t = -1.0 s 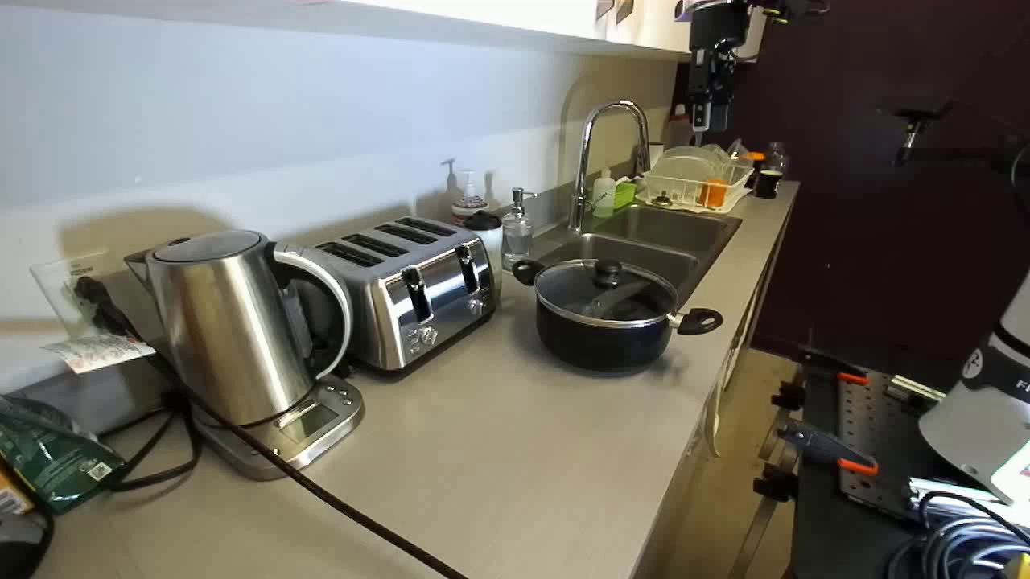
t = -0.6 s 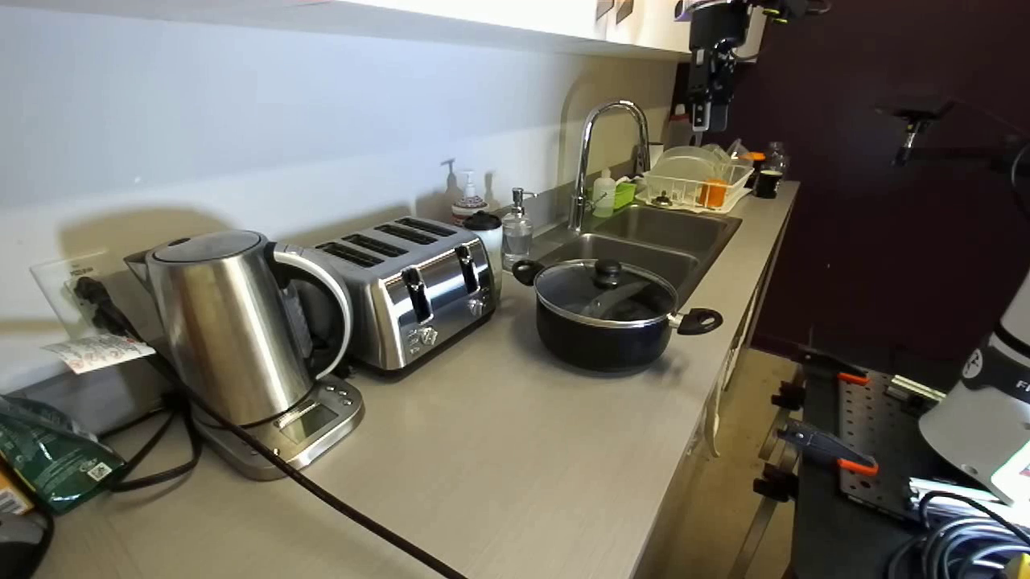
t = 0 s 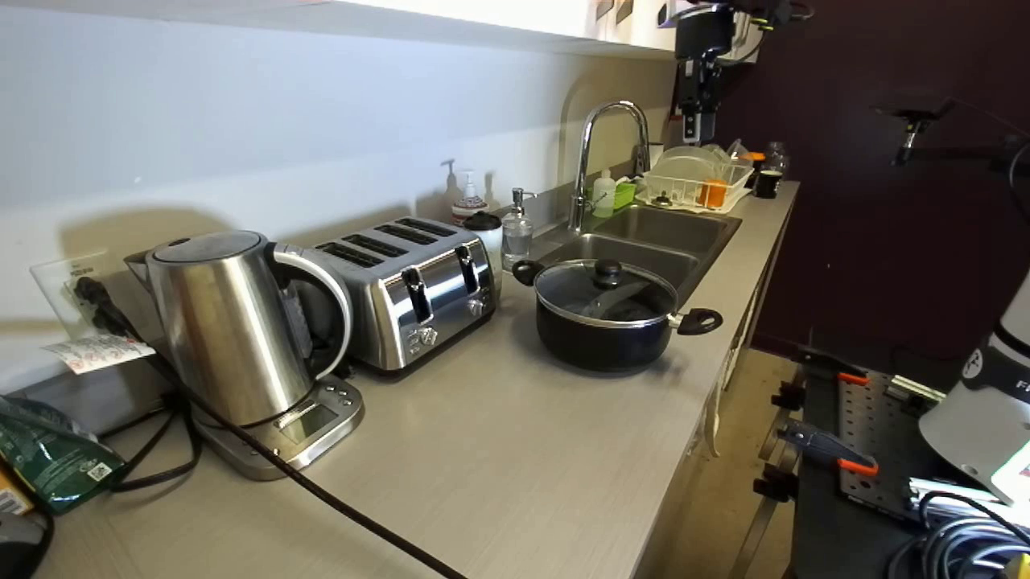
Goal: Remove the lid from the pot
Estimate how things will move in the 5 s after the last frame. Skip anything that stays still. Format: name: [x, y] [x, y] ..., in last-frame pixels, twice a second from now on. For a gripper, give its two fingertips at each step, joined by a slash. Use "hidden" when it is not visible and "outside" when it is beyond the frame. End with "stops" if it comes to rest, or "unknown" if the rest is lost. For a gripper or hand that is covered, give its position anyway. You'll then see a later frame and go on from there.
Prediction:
glass pot lid with black knob: [607, 291] [607, 291] [607, 291] [607, 291] [607, 291] [607, 291] [605, 290] [602, 279] [599, 261] [615, 285] [632, 329]
black robot gripper: [689, 143]/[706, 140] [670, 185]/[681, 171] [652, 232]/[660, 209] [636, 251]/[643, 227] [621, 271]/[626, 246] [607, 286]/[612, 262] [601, 284]/[608, 266] [599, 271]/[606, 257] [598, 250]/[604, 237] [615, 285]/[612, 270] [636, 327]/[622, 310]

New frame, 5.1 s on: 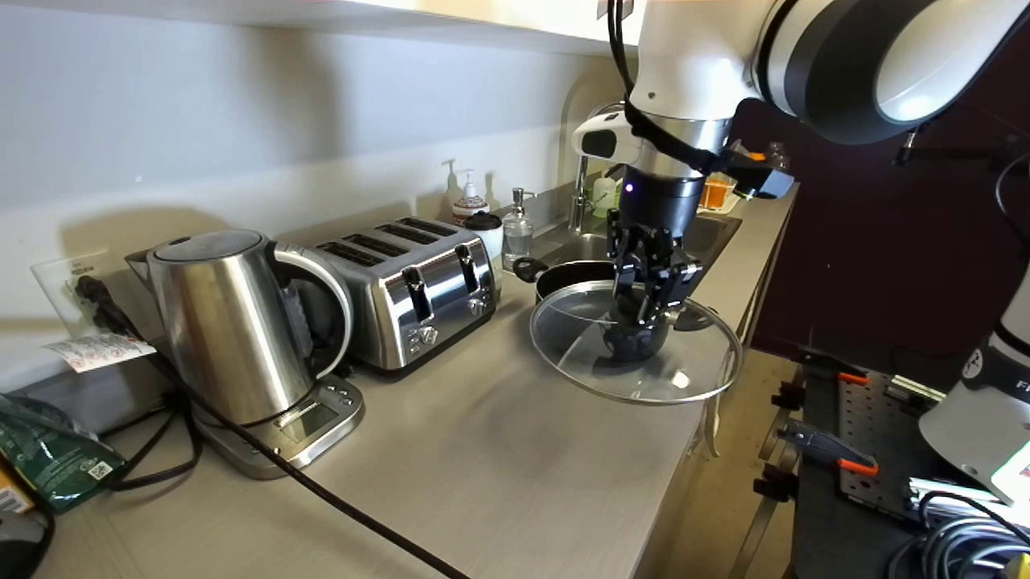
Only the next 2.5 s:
glass pot lid with black knob: [636, 341] [638, 391] [616, 449] [590, 457] [564, 466] [547, 471]
black robot gripper: [642, 338]/[624, 320] [648, 377]/[618, 347] [623, 436]/[591, 409] [599, 443]/[569, 417] [576, 450]/[547, 425] [560, 455]/[533, 431]

